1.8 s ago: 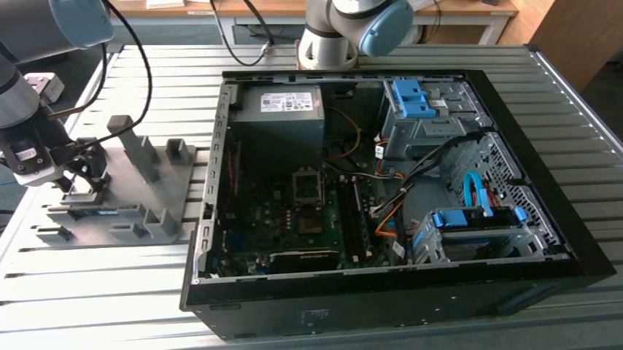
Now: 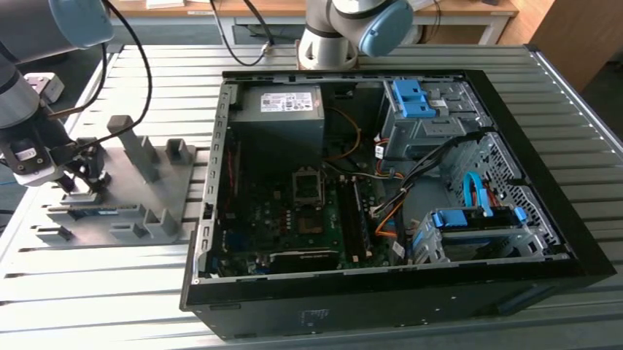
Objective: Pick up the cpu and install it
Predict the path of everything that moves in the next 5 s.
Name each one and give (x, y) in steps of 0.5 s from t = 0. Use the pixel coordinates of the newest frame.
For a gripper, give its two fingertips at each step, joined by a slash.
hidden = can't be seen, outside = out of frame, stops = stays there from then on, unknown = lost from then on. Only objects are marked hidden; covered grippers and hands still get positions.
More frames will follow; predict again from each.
square silver CPU chip: (84, 188) (82, 186) (80, 184) (79, 183) (77, 181) (76, 180) (75, 178) (73, 176) (72, 174) (70, 172) (68, 169)
gripper: (101, 191)/(78, 192) (100, 191)/(77, 192) (98, 189)/(75, 190) (97, 187)/(74, 188) (96, 186)/(73, 187) (95, 185)/(72, 186) (94, 183)/(71, 184) (93, 181)/(69, 182) (91, 179)/(68, 180) (90, 177)/(66, 178) (87, 174)/(63, 175)

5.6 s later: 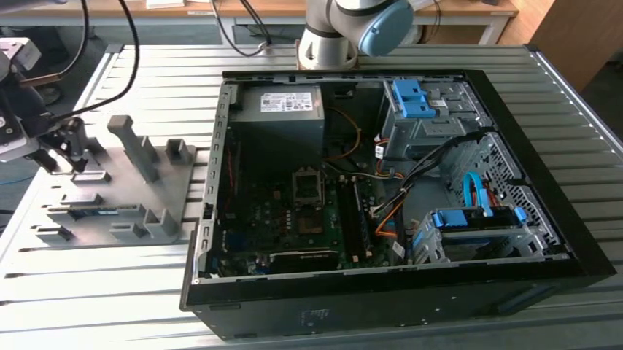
square silver CPU chip: (65, 166) (63, 163) (60, 161) (57, 158) (54, 154) (46, 146) (38, 138) (27, 127) (18, 117) (9, 106) (2, 98)
gripper: (85, 172)/(60, 173) (83, 169)/(58, 171) (81, 167)/(56, 168) (78, 164)/(53, 165) (74, 159)/(48, 160) (68, 154)/(42, 155) (60, 145)/(33, 146) (51, 135)/(23, 136) (42, 124)/(13, 125) (33, 115)/(3, 116) (26, 107)/outside

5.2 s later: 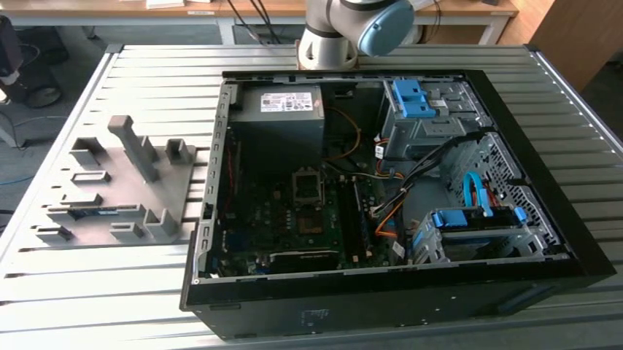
square silver CPU chip: (0, 95) hidden hidden hidden hidden hidden (4, 69) (16, 69) (36, 69) (54, 69) (73, 69)
gripper: (23, 104)/outside (15, 94)/outside (8, 87)/outside (3, 81)/outside (3, 81)/outside (7, 80)/outside (24, 80)/outside (44, 79)/(10, 80) (63, 79)/(30, 80) (81, 78)/(48, 79) (98, 78)/(65, 79)

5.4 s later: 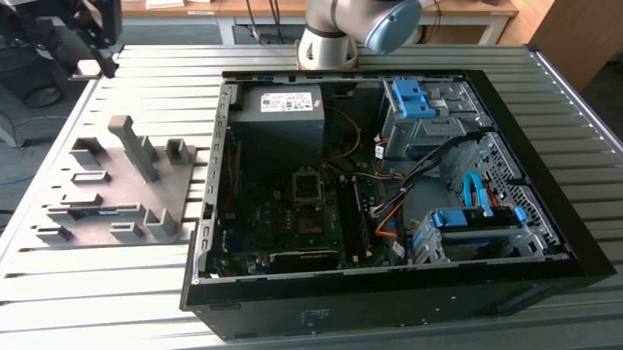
square silver CPU chip: (88, 69) (106, 69) (124, 69) (141, 69) (157, 69) (173, 69) (190, 69) (207, 69) (225, 69) (242, 70) (260, 70)
gripper: (112, 78)/(80, 79) (130, 77)/(98, 78) (147, 77)/(115, 78) (163, 77)/(132, 77) (179, 76)/(148, 77) (195, 76)/(164, 77) (210, 76)/(179, 77) (225, 76)/(194, 76) (243, 76)/(212, 76) (260, 75)/(230, 76) (278, 75)/(248, 76)

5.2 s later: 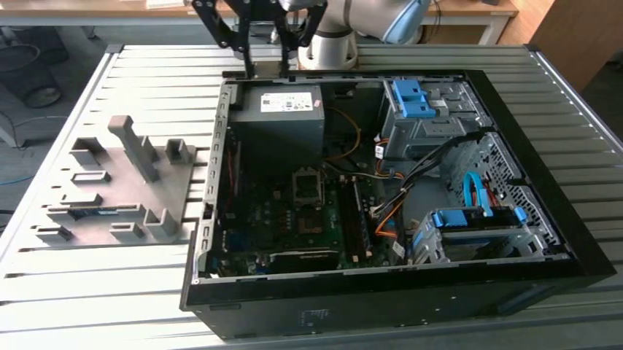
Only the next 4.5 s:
square silver CPU chip: (267, 70) (283, 70) (300, 70) (316, 70) (331, 70) (347, 71) (362, 71) (378, 71) (393, 72) (406, 72)
gripper: (285, 75)/(255, 76) (300, 75)/(271, 76) (316, 75)/(287, 76) (332, 75)/(303, 76) (347, 75)/(318, 76) (362, 75)/(333, 76) (376, 75)/(347, 76) (391, 75)/(363, 76) (407, 75)/(380, 76) (419, 75)/(392, 76)

